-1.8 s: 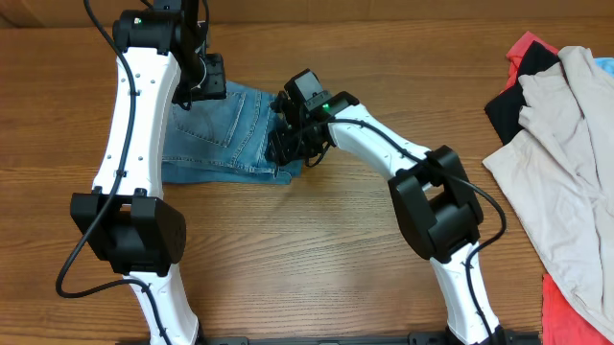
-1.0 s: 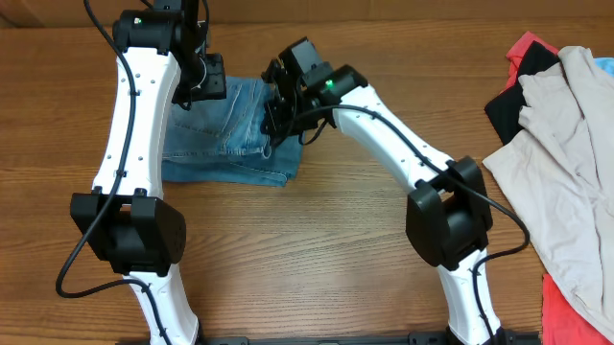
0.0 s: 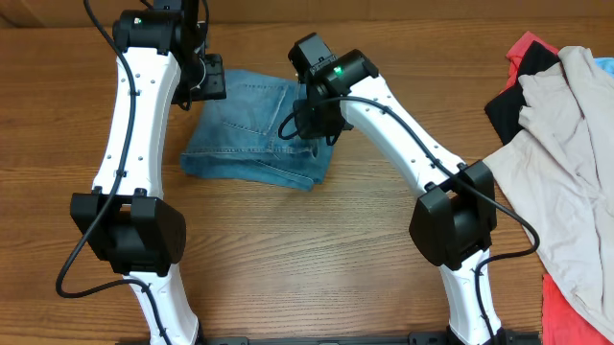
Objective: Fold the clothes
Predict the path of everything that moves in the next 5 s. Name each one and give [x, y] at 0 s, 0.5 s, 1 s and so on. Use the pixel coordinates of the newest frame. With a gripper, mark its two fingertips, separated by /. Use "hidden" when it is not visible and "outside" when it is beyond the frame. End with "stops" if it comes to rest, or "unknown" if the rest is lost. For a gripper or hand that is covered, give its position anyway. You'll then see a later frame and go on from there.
folded blue jeans: [259, 131] [267, 135] [275, 137] [276, 142] [275, 144] [276, 145] [279, 145] [213, 141] [146, 137] [128, 136] [110, 135]
robot's left gripper: [195, 96]/[220, 93] [207, 111]/[229, 109] [215, 142]/[236, 139] [202, 135]/[225, 131] [189, 148]/[224, 137] [215, 171]/[247, 159] [245, 164]/[248, 163] [129, 153]/[146, 140] [122, 108]/[136, 97] [210, 118]/[216, 117] [182, 159]/[182, 159]
robot's right gripper: [314, 132]/[315, 132] [326, 147]/[328, 147] [339, 159]/[342, 159] [339, 172]/[342, 172] [311, 191]/[328, 190] [358, 123]/[383, 125] [361, 126]/[387, 127] [361, 127]/[387, 128] [361, 127]/[387, 127] [362, 130]/[388, 131] [363, 132]/[389, 133]

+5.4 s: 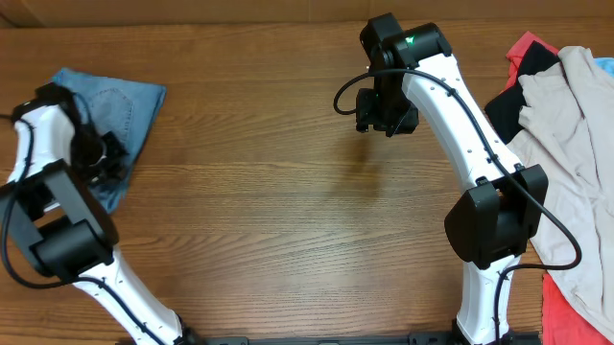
folded blue jeans: [96, 134] [94, 134] [90, 136] [85, 137] [78, 139] stops
robot's left gripper: [124, 176]/[125, 176] [161, 154]/[163, 152] [136, 123]/[163, 113] [122, 122]/[149, 112] [110, 128]/[148, 113] [109, 92]/[156, 80] [149, 131]/[196, 123] [142, 135]/[189, 128] [135, 197]/[194, 194] [135, 208]/[194, 204] [135, 208]/[194, 204]
robot's right gripper: [363, 132]/[389, 132] [363, 131]/[389, 131] [364, 133]/[390, 134] [363, 132]/[389, 132] [361, 126]/[387, 127] [349, 93]/[393, 99] [376, 86]/[419, 93] [385, 87]/[436, 95] [382, 128]/[436, 133] [424, 210]/[477, 213] [433, 213]/[488, 217]

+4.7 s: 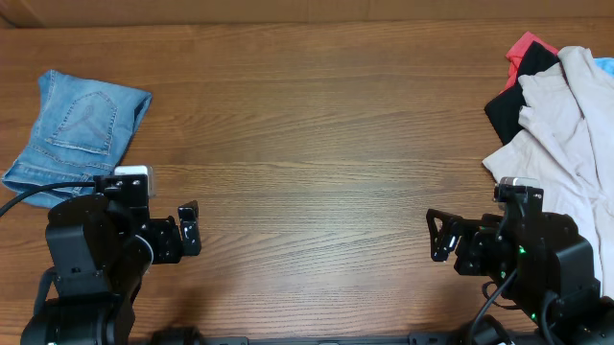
robot's left gripper: [135, 208]/[194, 204] [135, 208]/[194, 204] [135, 208]/[194, 205] [135, 208]/[194, 205] [135, 208]/[194, 205] [135, 208]/[194, 205] [135, 208]/[194, 205] [145, 220]/[201, 221] [157, 197]/[212, 198] [162, 201]/[215, 203] [162, 201]/[215, 203]
robot's right gripper: [429, 215]/[482, 217] [436, 199]/[493, 199] [450, 163]/[509, 161] [438, 188]/[492, 182] [426, 199]/[477, 191] stops

